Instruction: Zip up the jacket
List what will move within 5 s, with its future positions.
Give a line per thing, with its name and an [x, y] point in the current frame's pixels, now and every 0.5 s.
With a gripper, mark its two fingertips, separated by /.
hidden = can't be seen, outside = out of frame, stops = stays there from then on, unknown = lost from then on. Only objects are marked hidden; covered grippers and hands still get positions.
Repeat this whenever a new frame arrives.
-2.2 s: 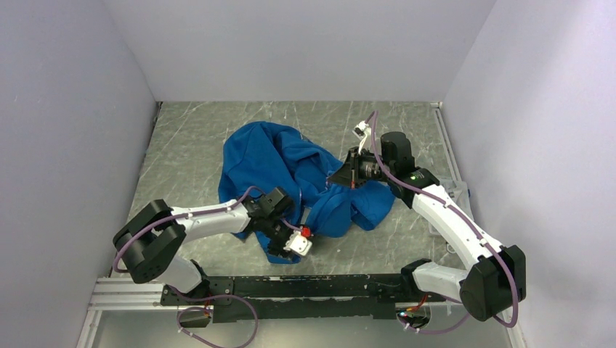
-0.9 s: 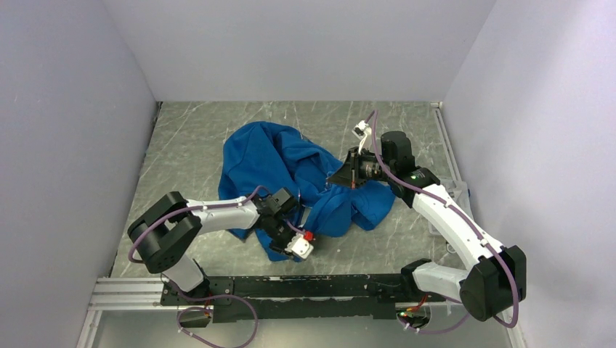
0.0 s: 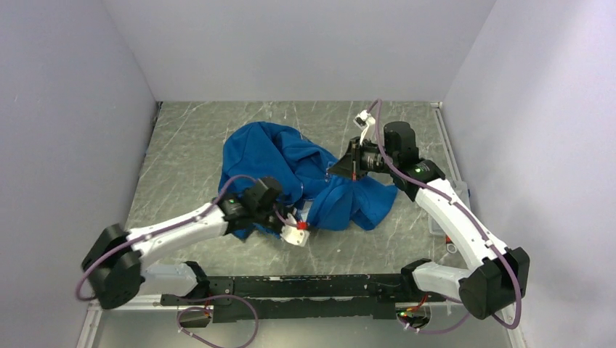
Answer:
robot's left gripper: [291, 218]/[291, 218] [262, 122]/[262, 122] [274, 155]/[274, 155] stops
robot's right gripper: [330, 169]/[330, 169] [316, 140]/[316, 140] [296, 170]/[296, 170] [292, 175]/[292, 174] [288, 170]/[288, 170] [287, 169]/[287, 169] [286, 166]/[286, 166] [284, 169]/[284, 169] stops

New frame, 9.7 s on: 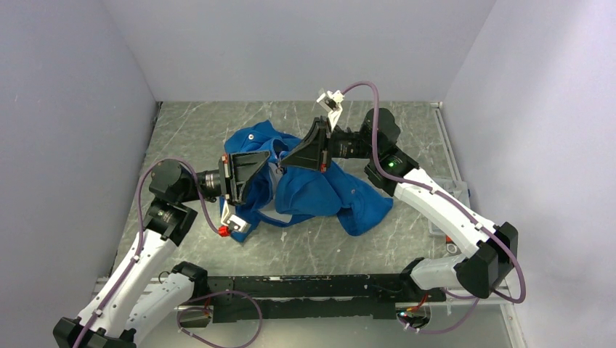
robot's left gripper: [270, 154]/[270, 154] [270, 154]/[270, 154] [269, 152]/[269, 152] [269, 153]/[269, 153] [270, 154]/[270, 154] [270, 157]/[270, 157] [272, 163]/[272, 163] [271, 164]/[271, 164] [272, 169]/[272, 169] [275, 171]/[275, 171] [276, 173]/[276, 173]
robot's right gripper: [280, 161]/[280, 160] [282, 161]/[282, 160] [281, 163]/[281, 162] [280, 162]/[280, 161] [280, 162]/[280, 161] [278, 165]/[278, 165] [277, 168]/[276, 168] [275, 173]/[275, 173] [277, 174]/[277, 174] [278, 174]/[278, 174] [280, 177]/[280, 177]

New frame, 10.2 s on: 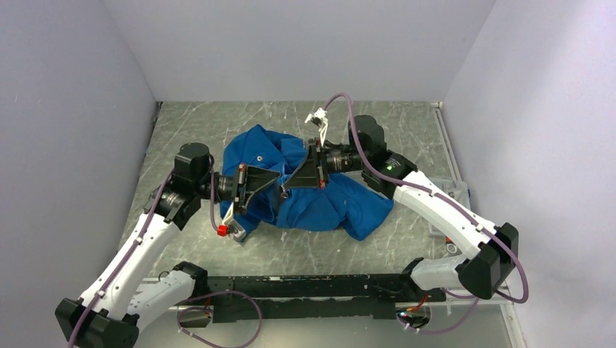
robot's left gripper: [280, 177]/[280, 177] [285, 181]/[285, 181] [286, 184]/[286, 184] [287, 189]/[287, 189] [286, 190]/[286, 190] [286, 189]/[286, 189] [286, 188]/[286, 188] [280, 201]/[280, 201] [280, 240]/[276, 246] [276, 249]/[270, 255] [285, 256]/[280, 263]
robot's right gripper: [285, 183]/[285, 183] [287, 179]/[287, 179] [287, 179]/[287, 179] [293, 167]/[293, 167] [300, 182]/[300, 181] [293, 194]/[293, 194] [293, 196]/[293, 196] [298, 190]/[298, 190] [324, 177]/[325, 177] stops

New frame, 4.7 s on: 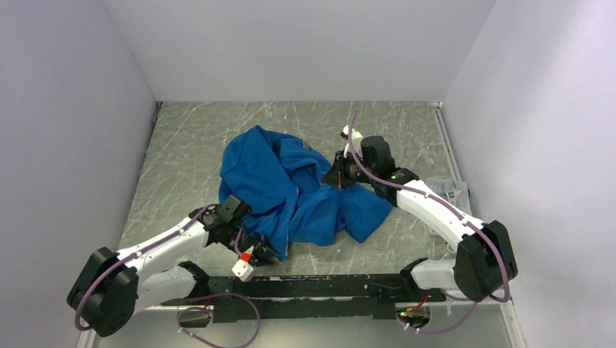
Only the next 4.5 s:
robot's left gripper: [279, 256]/[273, 264] [286, 247]/[282, 255] [285, 245]/[279, 259] [290, 248]/[284, 259] [301, 248]/[296, 255] [323, 220]/[313, 238] [297, 240]/[292, 256] [305, 234]/[302, 252] [310, 231]/[309, 248] [308, 235]/[307, 247]
robot's right gripper: [323, 179]/[323, 179] [324, 180]/[324, 180] [324, 182]/[325, 181] [328, 182]/[328, 182] [364, 156]/[364, 156] [371, 153]/[371, 153] [362, 160]/[362, 160] [357, 162]/[357, 162] stops

